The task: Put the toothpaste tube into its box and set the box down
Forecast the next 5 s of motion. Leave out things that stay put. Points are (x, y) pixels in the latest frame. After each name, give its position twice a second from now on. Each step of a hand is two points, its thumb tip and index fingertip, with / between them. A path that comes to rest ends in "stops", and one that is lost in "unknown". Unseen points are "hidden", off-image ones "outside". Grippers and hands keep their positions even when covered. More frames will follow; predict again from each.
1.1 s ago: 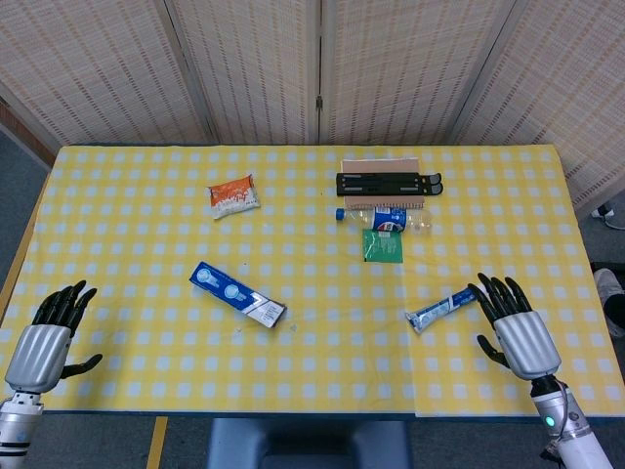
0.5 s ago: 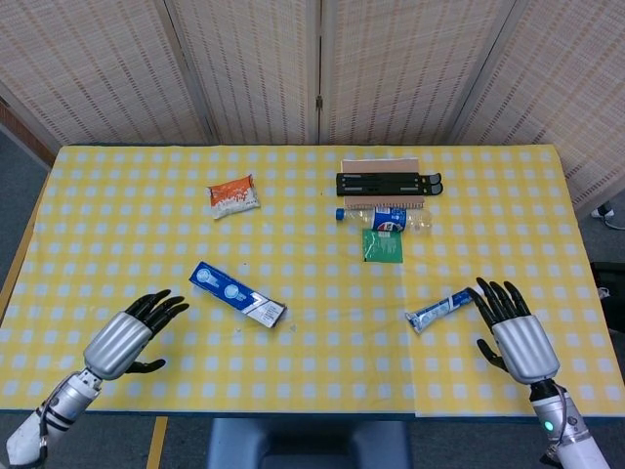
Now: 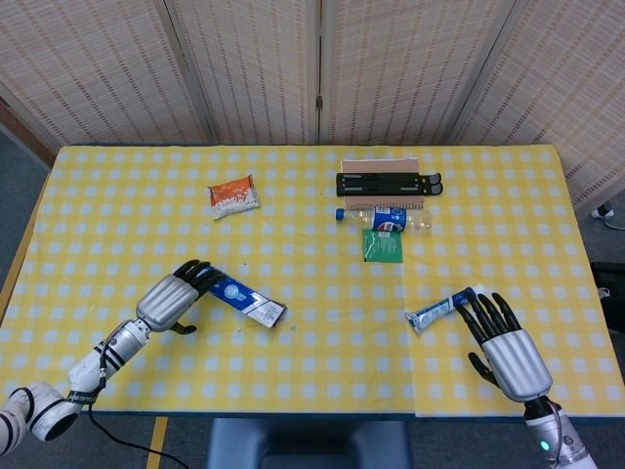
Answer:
blue and white toothpaste box: (237, 295) (237, 295) (236, 298) (238, 307) (232, 313) (231, 320) (232, 317) (231, 312) (231, 307) (235, 302) (249, 299)
toothpaste tube: (443, 308) (443, 308) (443, 308) (443, 308) (443, 308) (443, 308) (443, 308) (444, 308) (439, 307) (411, 299) (363, 283)
left robot hand: (196, 328)/(224, 276) (207, 321)/(238, 277) (206, 314)/(232, 278) (212, 316)/(229, 287) (213, 325)/(223, 296) (213, 334)/(220, 303) (214, 332)/(221, 301) (214, 328)/(219, 297) (213, 325)/(218, 294) (220, 324)/(221, 290) (236, 324)/(234, 287)
right robot hand: (470, 354)/(455, 305) (468, 354)/(452, 305) (470, 354)/(453, 304) (469, 354)/(453, 305) (462, 356)/(442, 308) (447, 352)/(422, 313) (442, 335)/(417, 309) (439, 324)/(418, 302) (430, 320)/(413, 300) (410, 309)/(399, 285) (377, 298)/(372, 260)

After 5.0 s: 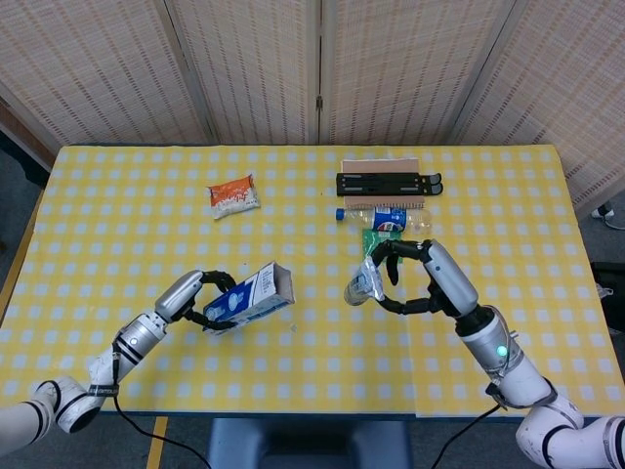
blue and white toothpaste box: (249, 299) (278, 299) (274, 289) (273, 288) (279, 294) (282, 293) (281, 288) (280, 285) (278, 291) (272, 315) (265, 324)
toothpaste tube: (363, 283) (353, 235) (357, 237) (359, 231) (355, 232) (343, 238) (313, 259) hidden hidden hidden hidden
left robot hand: (236, 324)/(234, 287) (267, 326)/(264, 287) (265, 319)/(261, 277) (264, 319)/(260, 275) (269, 323)/(267, 279) (271, 322)/(270, 277) (271, 318)/(269, 272) (269, 314)/(267, 268) (263, 318)/(263, 277) (256, 334)/(258, 300) (247, 336)/(252, 307)
right robot hand: (377, 298)/(372, 260) (371, 238)/(387, 203) (376, 239)/(392, 202) (378, 232)/(395, 196) (375, 232)/(392, 195) (363, 236)/(379, 200) (336, 257)/(329, 220) (332, 266)/(316, 208) (378, 266)/(372, 192) (424, 277)/(422, 202) (436, 289)/(433, 218)

